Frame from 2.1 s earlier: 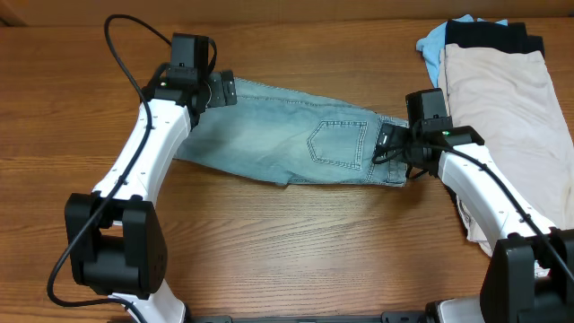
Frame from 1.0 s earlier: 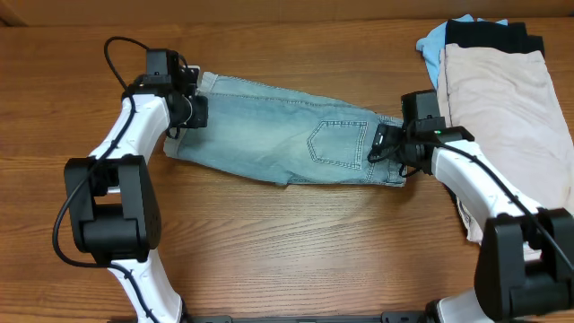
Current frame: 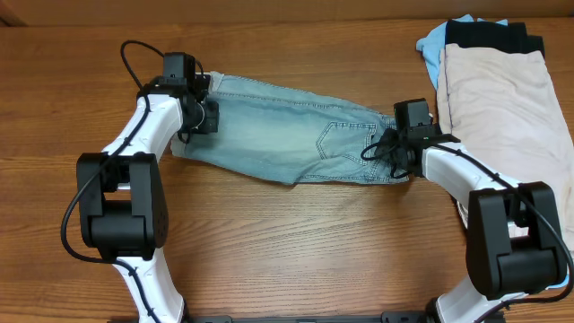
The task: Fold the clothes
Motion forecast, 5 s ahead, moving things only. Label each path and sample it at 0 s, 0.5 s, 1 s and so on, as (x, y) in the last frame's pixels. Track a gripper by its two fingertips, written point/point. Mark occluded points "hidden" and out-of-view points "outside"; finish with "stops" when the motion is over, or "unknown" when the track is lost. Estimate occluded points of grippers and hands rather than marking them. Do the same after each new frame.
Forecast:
light blue denim shorts: (285, 134) (280, 142) (282, 148) (285, 153) (290, 150) (300, 137) (311, 132) (308, 137) (272, 141) (265, 142) (265, 140)
robot's left gripper: (207, 123)/(207, 123) (204, 136)/(204, 136) (213, 134)/(213, 134) (218, 144)/(218, 144) (226, 127)/(226, 127) (228, 143)/(228, 143) (221, 137)/(221, 137) (218, 141)/(218, 141) (218, 141)/(218, 141) (192, 137)/(196, 135) (182, 102)/(209, 98)
robot's right gripper: (388, 150)/(392, 152) (383, 156)/(386, 157) (387, 134)/(390, 135) (389, 132)/(391, 133) (388, 124)/(391, 125) (393, 101)/(395, 102) (412, 99)/(414, 99) (392, 103)/(394, 103) (280, 105)/(282, 105) (243, 121)/(268, 117) (294, 110)/(323, 110)

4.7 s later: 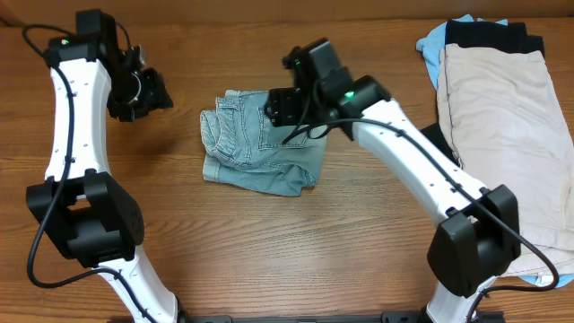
light blue denim shorts: (265, 140) (265, 140) (265, 140) (265, 140) (265, 140) (270, 132) (239, 83) (114, 77) (103, 72) (96, 69) (96, 69)
robot's left gripper: (150, 112)/(173, 103) (203, 98)/(240, 99) (205, 139)/(245, 137) (203, 146)/(241, 144) (208, 150)/(241, 148) (228, 146)/(230, 146) (198, 106)/(199, 105) (103, 118)/(103, 117) (94, 110)/(89, 72) (58, 91)/(66, 47) (69, 95)/(115, 68)
robot's right gripper: (268, 110)/(295, 108) (333, 100)/(363, 105) (357, 99)/(388, 106) (356, 99)/(389, 106) (356, 98)/(390, 105) (358, 99)/(391, 106) (358, 100)/(392, 107) (358, 97)/(391, 104) (357, 92)/(391, 98) (350, 88)/(388, 96) (369, 50)/(415, 49)

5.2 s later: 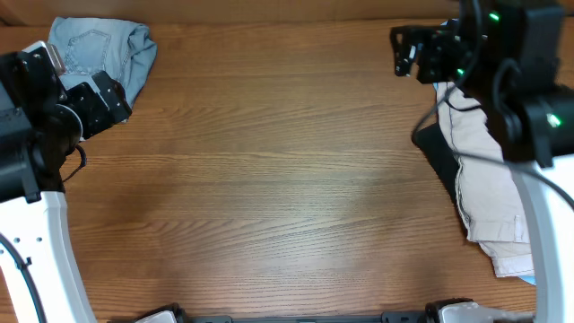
robot's left gripper: (72, 114)/(121, 88) (79, 118)/(126, 93) (81, 119)/(127, 94) (58, 119)/(111, 95) (27, 117)/(90, 91) (34, 115)/(94, 89) (45, 113)/(101, 88) (55, 113)/(108, 90) (60, 114)/(111, 91) stops
robot's right gripper: (393, 36)/(448, 33) (398, 46)/(454, 43) (400, 27)/(457, 24) (420, 14)/(484, 10) (432, 58)/(498, 53) (416, 67)/(476, 65) (411, 18)/(472, 15) (417, 71)/(475, 62) (414, 164)/(466, 152) (406, 181)/(453, 172) (402, 186)/(447, 179)

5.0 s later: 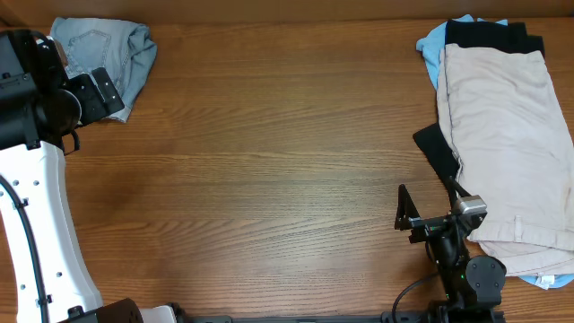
robot's left gripper: (60, 114)/(111, 91) (60, 114)/(111, 91) (61, 114)/(112, 91) (40, 119)/(108, 99) (88, 156)/(146, 143) (122, 179)/(176, 174) (127, 186)/(179, 180) (136, 190)/(184, 184) (139, 194)/(186, 187) stops

